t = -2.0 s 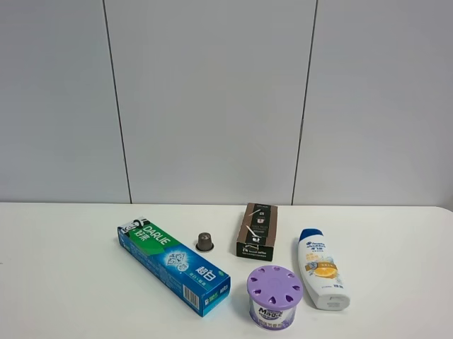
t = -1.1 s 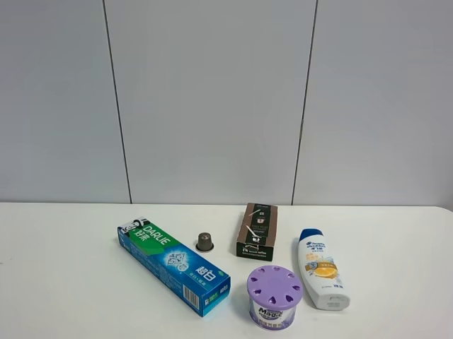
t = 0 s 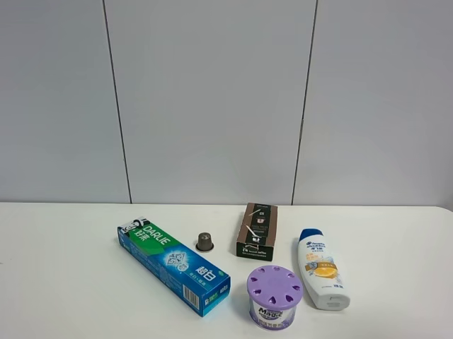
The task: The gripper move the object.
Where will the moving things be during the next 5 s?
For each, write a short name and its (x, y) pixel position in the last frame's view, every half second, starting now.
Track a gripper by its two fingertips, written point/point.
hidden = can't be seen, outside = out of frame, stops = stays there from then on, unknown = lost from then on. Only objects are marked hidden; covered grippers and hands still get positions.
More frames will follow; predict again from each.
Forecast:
white shampoo bottle with blue cap: (322, 270) (322, 270) (322, 270) (322, 270) (322, 270) (322, 270) (322, 270) (323, 269) (328, 266) (313, 155) (205, 117)
black robot gripper: outside outside (321, 234)/(381, 240) (309, 246)/(366, 252) (295, 260)/(351, 265) (293, 266)/(347, 269) (292, 268)/(344, 271) (294, 269)/(339, 271) (300, 267)/(340, 266) (279, 157)/(325, 153) (169, 122)/(219, 115)

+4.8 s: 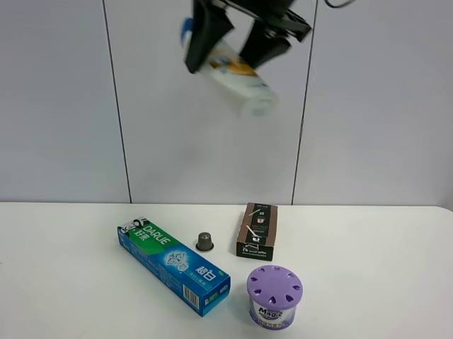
white shampoo bottle with blue cap: (229, 69) (169, 188) (114, 275) (91, 263) (92, 264) (88, 278) (86, 282) stops
black robot gripper: (192, 72)/(243, 69) (134, 198)/(184, 184) (81, 287)/(131, 269) (63, 262)/(114, 263) (70, 256)/(116, 265) (67, 265)/(115, 274) (56, 247)/(109, 256) (87, 92)/(150, 89) outside (403, 92)/(452, 106) outside

